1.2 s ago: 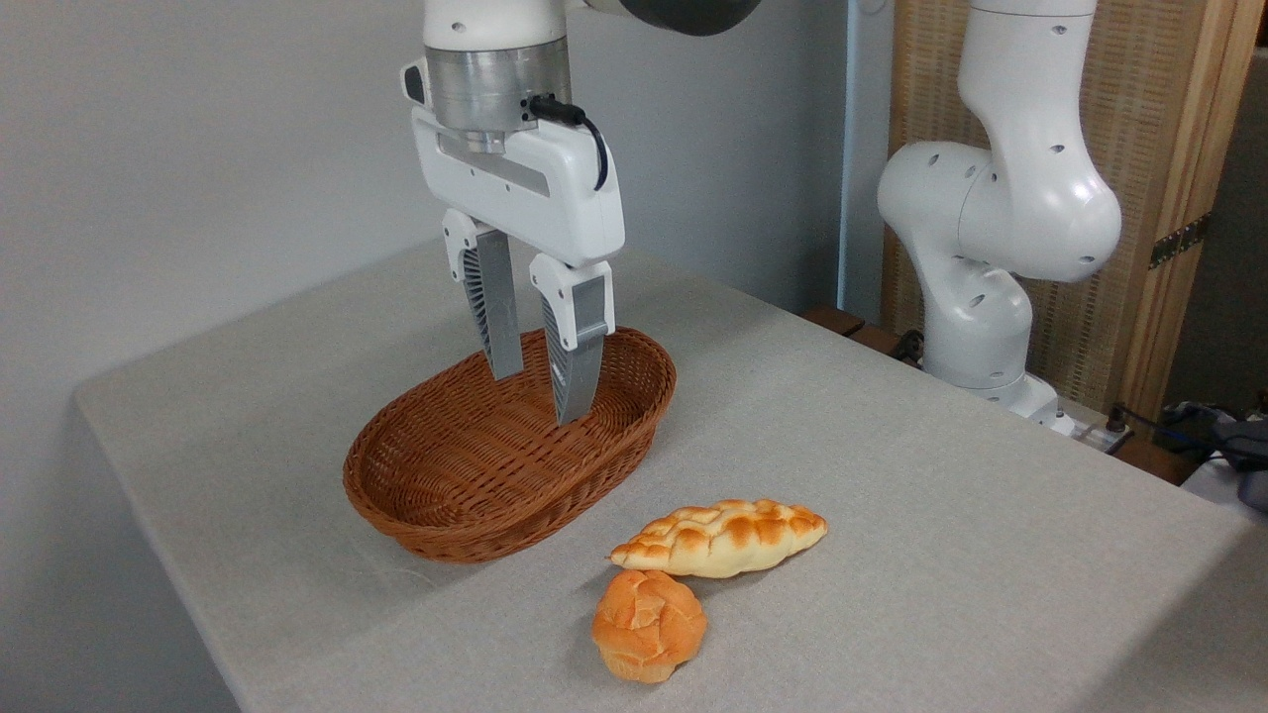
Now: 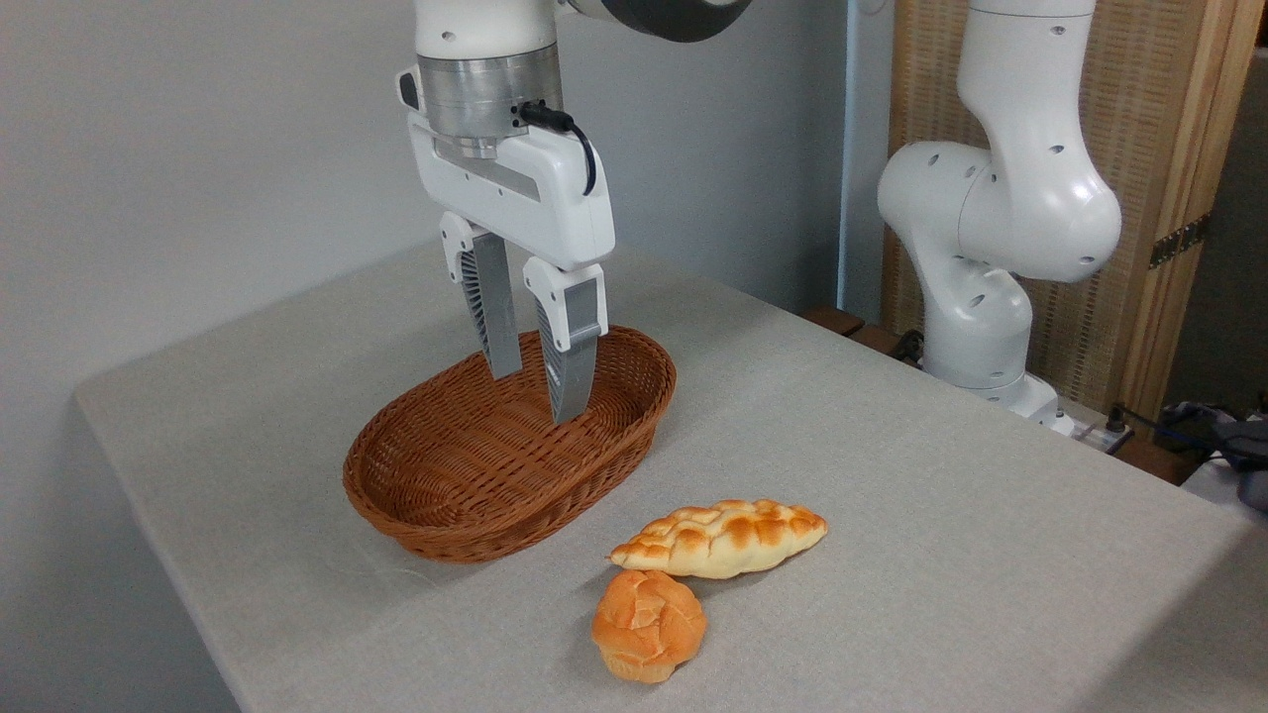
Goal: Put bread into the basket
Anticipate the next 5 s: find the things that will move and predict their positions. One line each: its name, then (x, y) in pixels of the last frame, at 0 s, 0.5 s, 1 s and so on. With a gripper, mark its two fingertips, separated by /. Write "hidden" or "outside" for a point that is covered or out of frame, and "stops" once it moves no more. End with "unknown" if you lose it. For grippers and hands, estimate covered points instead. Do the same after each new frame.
robot gripper: (505, 374)/(569, 418) (507, 374)/(570, 418) (509, 374)/(572, 418) (509, 376)/(573, 418) (520, 392)/(584, 437) (538, 419)/(604, 469) (573, 467)/(643, 525) (606, 531)/(679, 595) (613, 579)/(687, 644) (612, 593)/(685, 658) (615, 599)/(689, 664)

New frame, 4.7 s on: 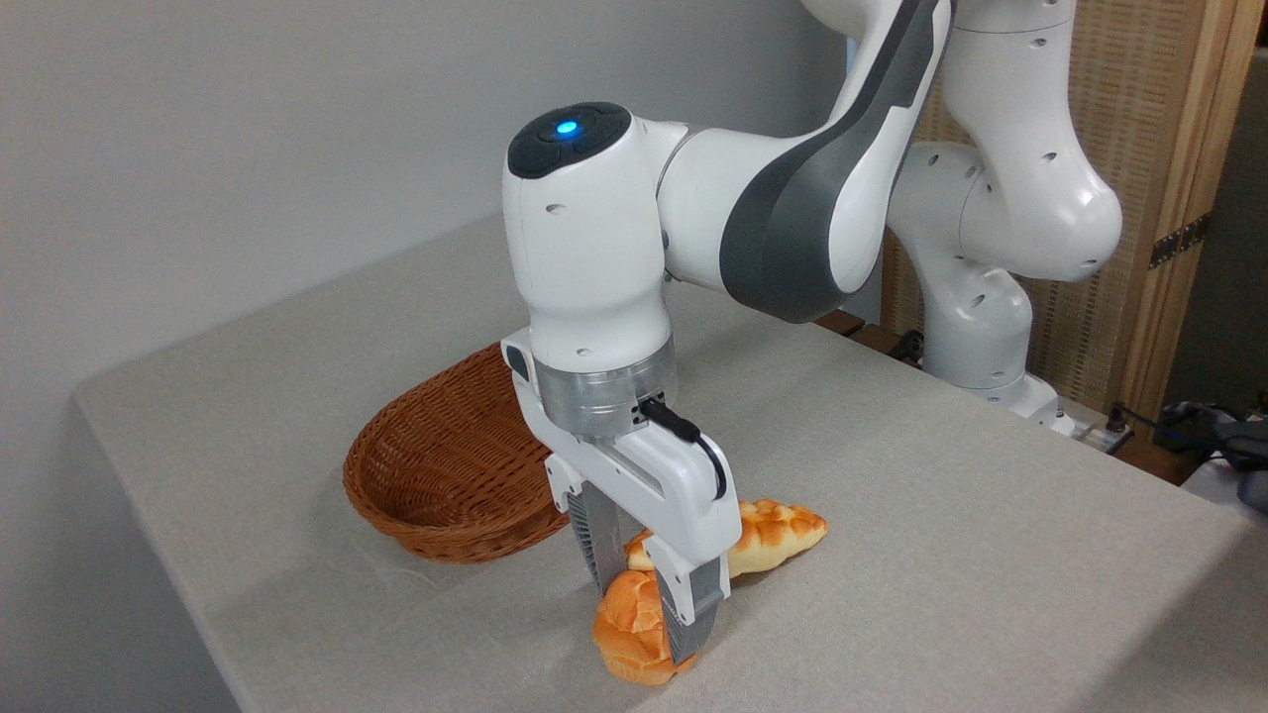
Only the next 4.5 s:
round orange bun: (648, 628) (648, 626) (628, 618) (608, 610) (580, 590) (520, 519) (460, 448) (430, 415) (457, 442) (473, 458)
robot gripper: (612, 594)/(685, 660) (616, 602)/(691, 667) (599, 594)/(667, 654) (582, 587)/(643, 641) (557, 566)/(611, 615) (501, 497)/(546, 543) (444, 428)/(481, 471) (412, 390)/(446, 435) (413, 390)/(456, 440) (414, 390)/(462, 444)

